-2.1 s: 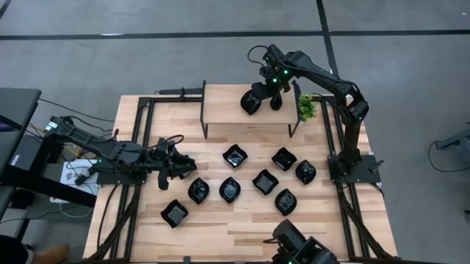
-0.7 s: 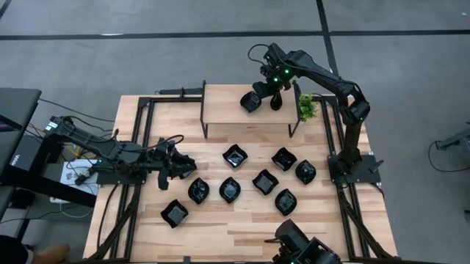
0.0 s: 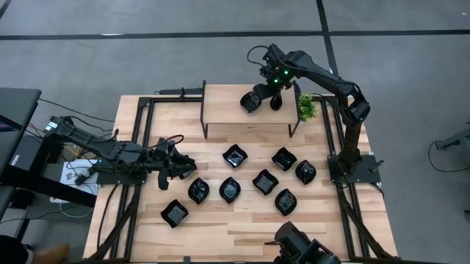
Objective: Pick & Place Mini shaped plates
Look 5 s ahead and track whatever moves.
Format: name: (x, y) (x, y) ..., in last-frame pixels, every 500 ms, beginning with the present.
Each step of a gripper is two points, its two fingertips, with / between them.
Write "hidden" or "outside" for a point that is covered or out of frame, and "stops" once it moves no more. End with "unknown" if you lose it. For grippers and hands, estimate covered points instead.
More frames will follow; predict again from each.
robot's right gripper: (261, 98)/(262, 97) (264, 100)/(265, 98) (286, 140)/(287, 138) (303, 174)/(304, 172) (299, 190)/(301, 188) (314, 169)/(316, 169) (314, 172)/(316, 172) (308, 187)/(311, 187) (305, 188)/(308, 189) (308, 180)/(311, 181) (304, 182)/(311, 184)

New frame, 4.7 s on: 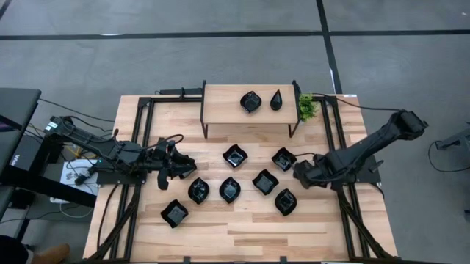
black leaf-shaped plate: (305, 172) (305, 172) (304, 172) (303, 172) (303, 172) (303, 172) (304, 172) (304, 172) (304, 172) (307, 169) (295, 152)
robot's right gripper: (306, 184)/(311, 185) (306, 181)/(313, 183) (303, 183)/(309, 185) (304, 183)/(308, 184) (307, 181)/(309, 182) (309, 181)/(309, 181) (311, 181)/(311, 181) (311, 180)/(311, 180) (311, 180)/(311, 180) (320, 180)/(320, 180) (305, 159)/(305, 159)

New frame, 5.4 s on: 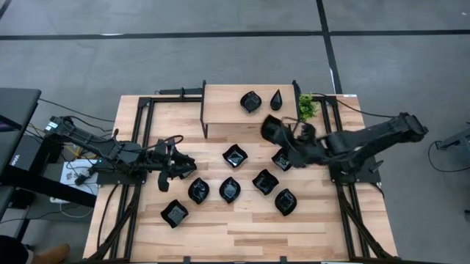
black leaf-shaped plate: (273, 130) (261, 109) (251, 94) (252, 100) stops
robot's left gripper: (195, 161)/(194, 168) (195, 161)/(194, 168) (195, 161)/(194, 168) (192, 158)/(191, 166) (187, 165)/(185, 174) (180, 162)/(178, 170) stops
robot's right gripper: (278, 140)/(278, 140) (251, 106)/(251, 106) (252, 105)/(252, 105) (255, 112)/(255, 112) (255, 108)/(255, 108) (248, 109)/(248, 109) (252, 108)/(252, 108) (253, 109)/(253, 109) (253, 107)/(254, 108) (251, 105)/(252, 107) (249, 106)/(250, 108)

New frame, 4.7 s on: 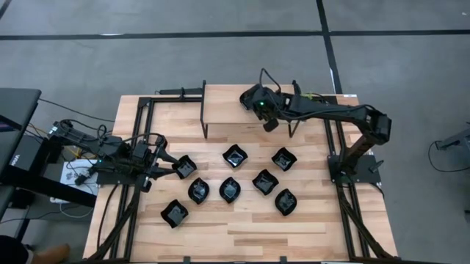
robot's right gripper: (250, 105)/(251, 108) (247, 119)/(249, 120) (265, 176)/(267, 175) (280, 183)/(281, 181) (295, 194)/(297, 192) (296, 196)/(298, 194) (302, 187)/(304, 185) (294, 191)/(296, 190) (293, 198)/(296, 196) stops

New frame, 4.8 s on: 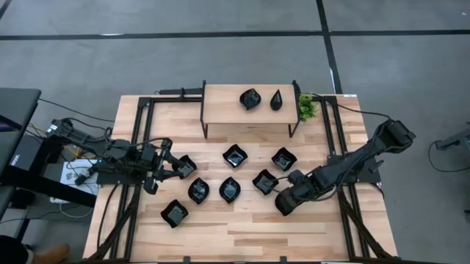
black leaf-shaped plate: (286, 202) (286, 202) (286, 202) (285, 202) (285, 203) (285, 204) (272, 181) (259, 129) (251, 99) (250, 94) (251, 94)
robot's right gripper: (293, 201)/(297, 199) (291, 201)/(295, 199) (291, 202)/(294, 200) (292, 201)/(293, 201) (292, 202)/(292, 201) (292, 201)/(292, 201) (278, 179)/(278, 179) (267, 127)/(267, 127) (256, 92)/(256, 92) stops

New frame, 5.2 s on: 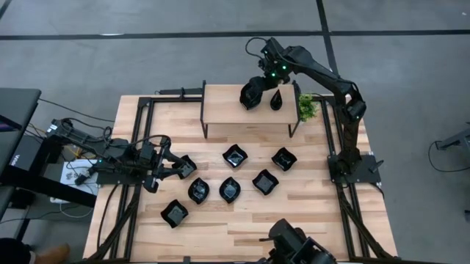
robot's left gripper: (186, 162)/(183, 170) (186, 162)/(183, 170) (186, 162)/(183, 170) (186, 162)/(183, 170) (186, 162)/(183, 170) (185, 162)/(183, 170) (185, 162)/(183, 170) (185, 161)/(183, 170) (183, 159)/(181, 168) (194, 167)/(191, 174) (199, 185)/(197, 191)
robot's right gripper: (258, 91)/(258, 91) (258, 91)/(258, 91) (258, 90)/(258, 90) (257, 92)/(257, 92) (257, 94)/(257, 94) (256, 96)/(259, 96) (260, 99)/(262, 97) (256, 147)/(257, 144) (264, 172)/(265, 168) (273, 170)/(273, 166) (284, 158)/(284, 155)

